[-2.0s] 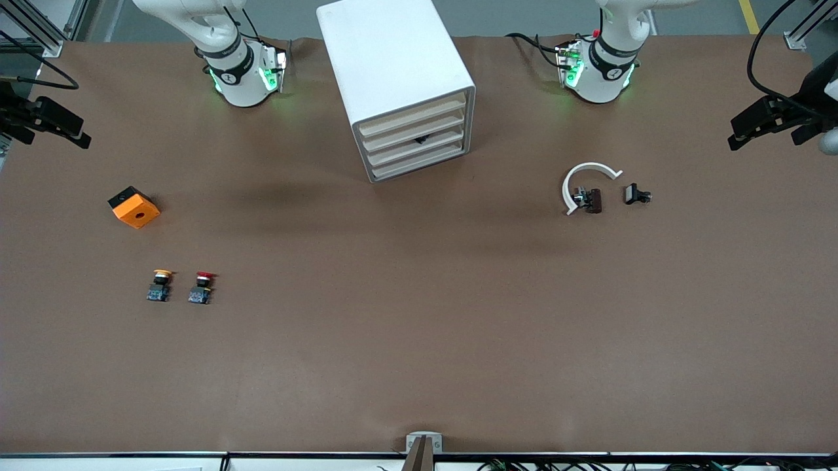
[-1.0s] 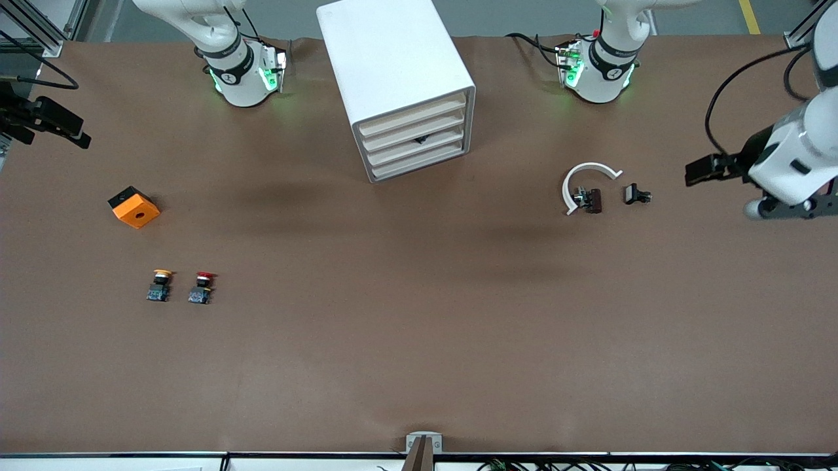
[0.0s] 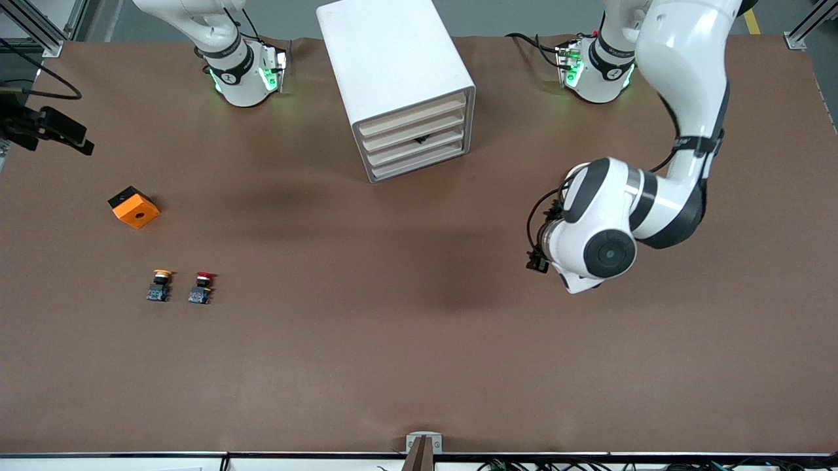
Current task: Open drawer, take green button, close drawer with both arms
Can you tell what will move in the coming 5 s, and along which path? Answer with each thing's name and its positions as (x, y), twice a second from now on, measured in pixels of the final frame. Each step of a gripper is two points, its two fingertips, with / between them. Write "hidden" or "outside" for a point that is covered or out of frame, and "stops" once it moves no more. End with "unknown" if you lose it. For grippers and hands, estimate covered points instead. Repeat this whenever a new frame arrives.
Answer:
white cabinet drawer: (407, 111) (407, 111) (407, 111) (407, 111) (407, 111) (407, 111) (407, 111) (413, 126) (425, 157) (428, 168) (428, 169)
robot's left gripper: (532, 252)/(548, 216) (496, 237)/(498, 202) (472, 216)/(469, 185) (460, 195)/(457, 172) (447, 170)/(444, 152) (434, 152)/(432, 136) (430, 139)/(430, 135) (437, 152)/(437, 149) (455, 184)/(455, 181) (470, 211)/(466, 196) (499, 248)/(490, 218)
robot's right gripper: (39, 146)/(91, 151) (63, 172)/(112, 176) (73, 184)/(121, 189) (81, 193)/(127, 197) (77, 193)/(122, 198) (75, 194)/(121, 199) (77, 194)/(123, 199) (103, 192)/(148, 203) (195, 187)/(234, 207) (318, 188)/(354, 207) (381, 195)/(413, 213)

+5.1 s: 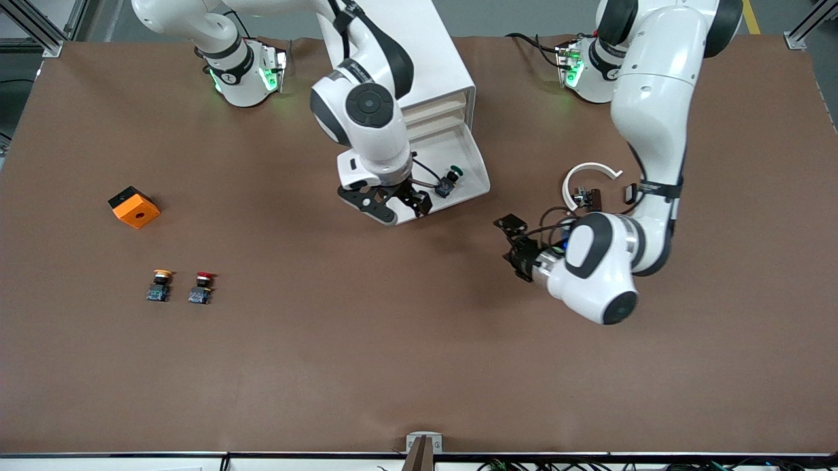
green push button: (448, 181) (448, 181) (448, 181) hidden hidden hidden hidden hidden hidden (285, 248) (237, 265)
white cabinet drawer: (428, 169) (428, 169) (428, 169) (428, 169) (428, 169) (428, 169) (428, 169) (428, 169) (426, 167) (417, 146) (408, 117)
robot's left gripper: (504, 252)/(495, 222) (581, 280)/(579, 238) (623, 267)/(637, 224) (633, 238)/(666, 205) (621, 224)/(659, 202) (582, 227)/(619, 210) (544, 230)/(578, 217) (506, 231)/(537, 218) (469, 220)/(498, 207) (441, 197)/(471, 184) (427, 169)/(456, 156)
robot's right gripper: (384, 195)/(417, 212) (407, 192)/(437, 210) (419, 185)/(449, 203) (424, 181)/(454, 197) (427, 184)/(454, 199) (435, 190)/(448, 197) (444, 189)/(457, 197) (431, 196)/(445, 203) (354, 235)/(371, 239) (257, 272)/(274, 276) (225, 285)/(241, 288)

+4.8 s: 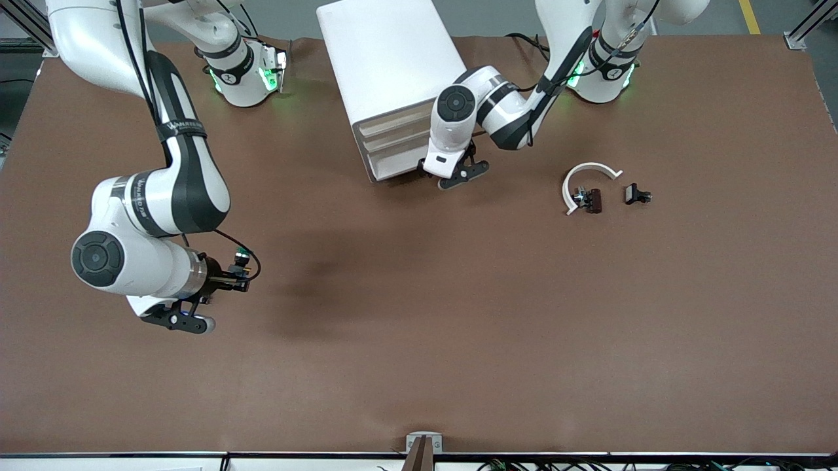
green push button: (240, 263) (230, 270) (225, 275) (229, 281) (237, 284) stops
robot's left gripper: (429, 174)/(459, 162) (419, 165)/(446, 150) (422, 198)/(448, 178) (527, 267)/(554, 238) (644, 271)/(675, 239) (692, 232)/(739, 210) (742, 193)/(800, 181) (749, 158)/(809, 149) (732, 156)/(788, 150) (714, 150)/(769, 149) (715, 151)/(771, 150)
robot's right gripper: (229, 280)/(245, 284) (218, 287)/(233, 290) (213, 290)/(228, 292) (217, 298)/(232, 299) (225, 299)/(240, 300) (233, 297)/(247, 298) (225, 297)/(251, 298) (209, 295)/(244, 297) (160, 270)/(201, 270) (87, 231)/(133, 233) (22, 216)/(74, 221)

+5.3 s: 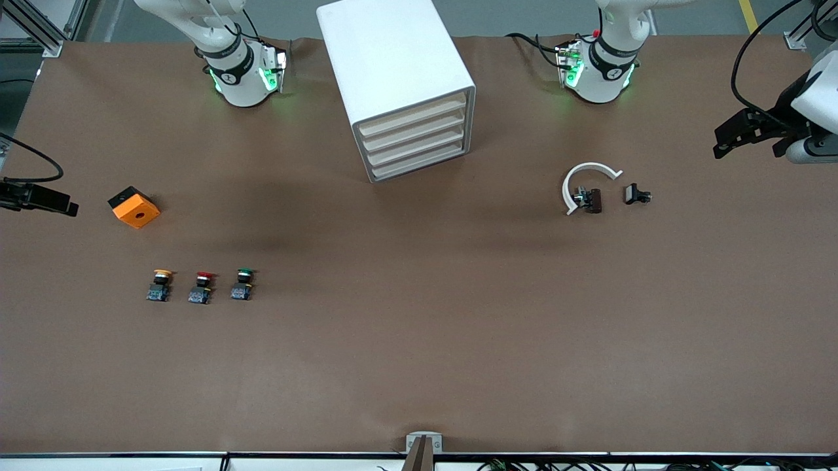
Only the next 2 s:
robot's right gripper: (24, 206)/(75, 211) (3, 174)/(58, 176) (6, 153)/(60, 155) (20, 150)/(72, 152) (25, 150)/(76, 152)

